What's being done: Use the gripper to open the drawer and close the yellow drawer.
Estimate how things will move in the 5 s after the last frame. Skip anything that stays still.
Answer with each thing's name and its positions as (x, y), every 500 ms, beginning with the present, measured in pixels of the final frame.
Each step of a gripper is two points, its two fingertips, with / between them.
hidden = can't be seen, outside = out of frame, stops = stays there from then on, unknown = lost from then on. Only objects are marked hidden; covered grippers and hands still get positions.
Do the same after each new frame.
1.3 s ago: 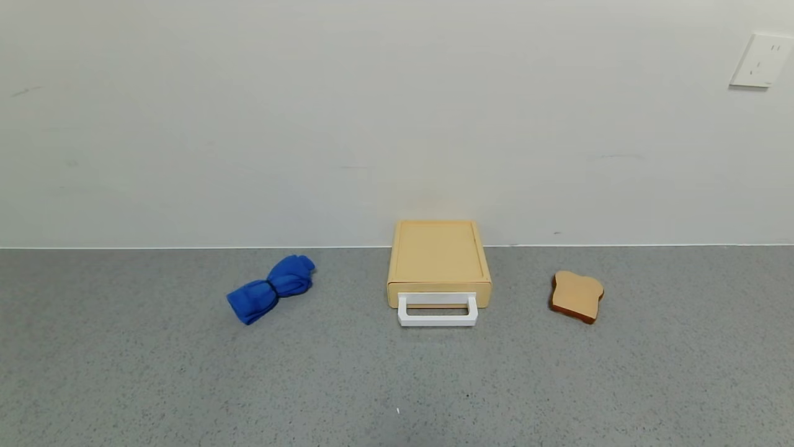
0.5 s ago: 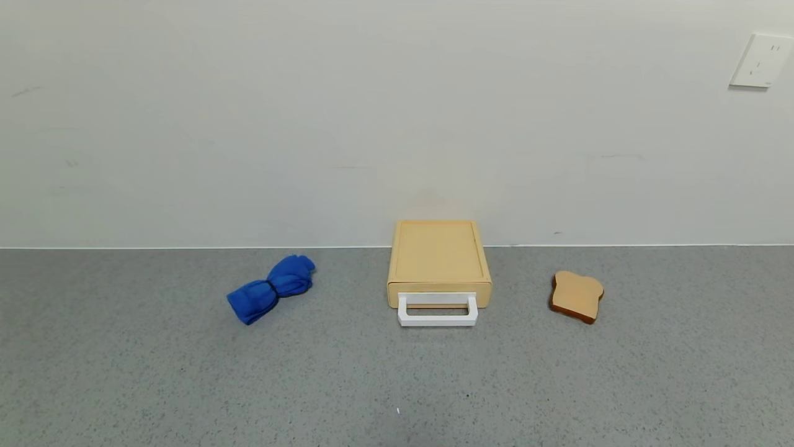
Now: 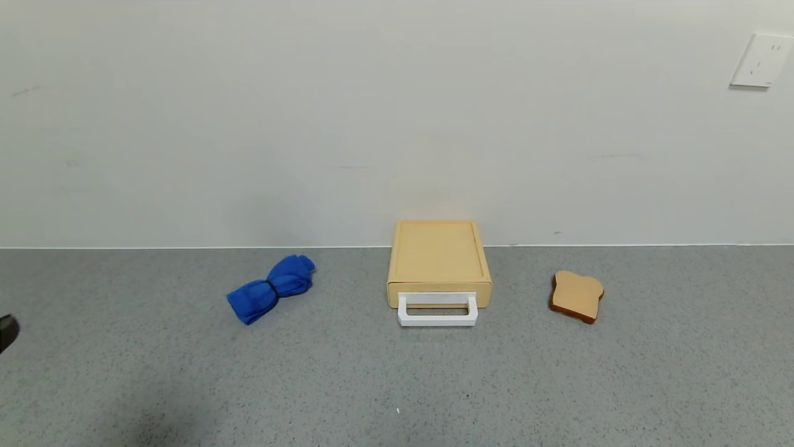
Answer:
robot's left gripper: outside/(33, 332) (154, 202)/(220, 236) (325, 212)/(371, 243) (391, 270)/(431, 305) (421, 295)/(458, 330) (430, 306)/(465, 341) (434, 308)/(468, 342) (436, 315)/(470, 351) (437, 318)/(471, 355) (438, 324)/(472, 362) (440, 338)/(475, 378)

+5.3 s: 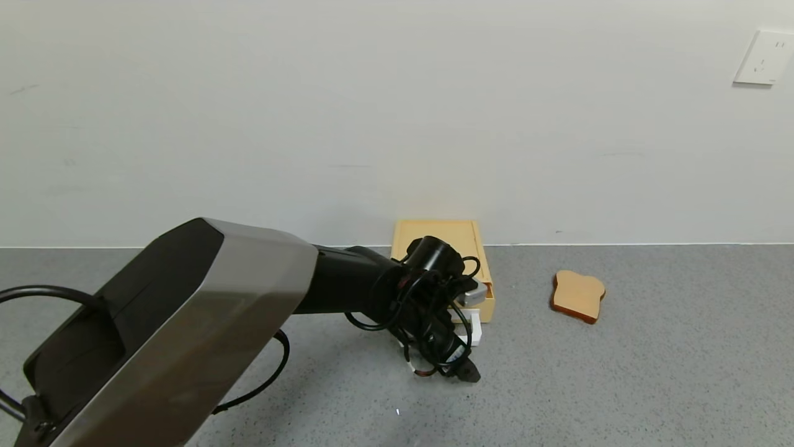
yellow drawer with white handle: (440, 284) (441, 294) (442, 305) (442, 317) (443, 329) (444, 340) stops
robot's left gripper: (440, 347)/(478, 388) (440, 363)/(480, 407) (439, 376)/(483, 421) (438, 396)/(484, 446) (438, 410)/outside (441, 408)/outside (439, 382)/(492, 432) (407, 323)/(463, 364) (349, 270)/(402, 292) (311, 244)/(361, 254) (303, 243)/(353, 248)

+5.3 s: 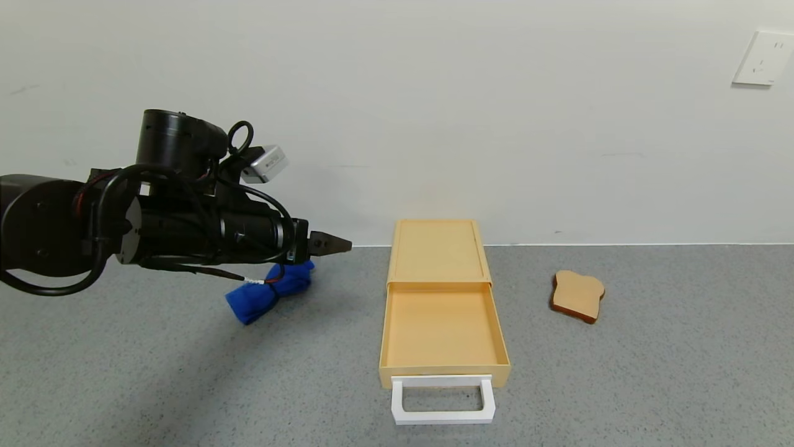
robot's left gripper: (303, 244)/(352, 249) (310, 243)/(360, 248) (333, 263)/(393, 268) (352, 299)/(423, 302) (379, 351)/(452, 362) (377, 385)/(451, 392) (373, 394)/(444, 398) (372, 397)/(440, 401) (377, 396)/(441, 397) (380, 392)/(443, 393) (381, 380)/(443, 379)

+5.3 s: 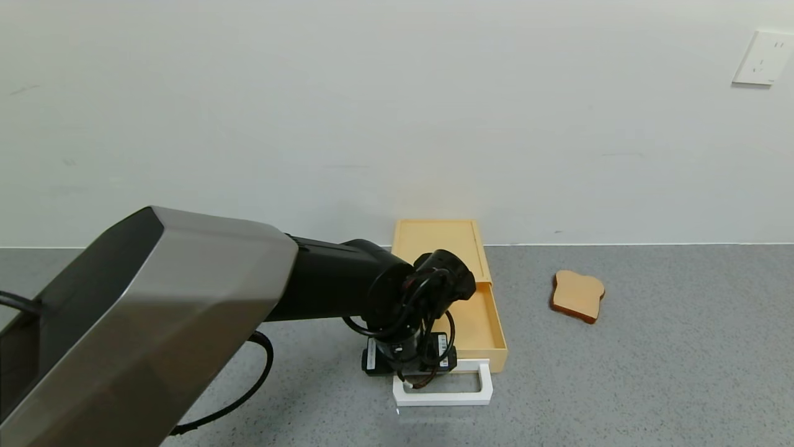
yellow drawer with white handle: (444, 327) (443, 315) (442, 304) (441, 293) (440, 284) (439, 278) (439, 273) stops
robot's left gripper: (381, 373)/(442, 371) (383, 357)/(441, 355) (384, 341)/(440, 338) (385, 328)/(439, 325) (388, 315)/(440, 312) (391, 305)/(442, 303) (393, 299)/(442, 296) (396, 297)/(445, 294) (398, 296)/(447, 293) (396, 298)/(446, 296) (385, 291)/(441, 289)

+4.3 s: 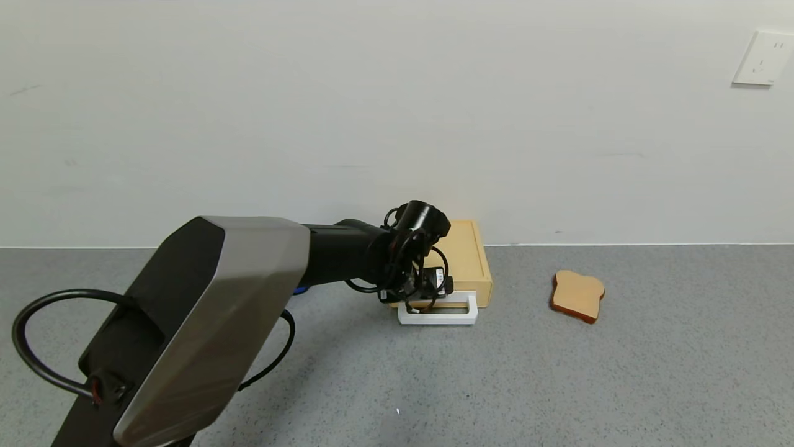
robot's left gripper: (399, 295)/(447, 291) (391, 300)/(444, 298) (372, 268)/(432, 264) (347, 223)/(411, 220) (321, 208)/(381, 211) (276, 200)/(329, 220) (213, 218)/(273, 251) (127, 277)/(191, 325) (0, 320)/(71, 381) outside outside

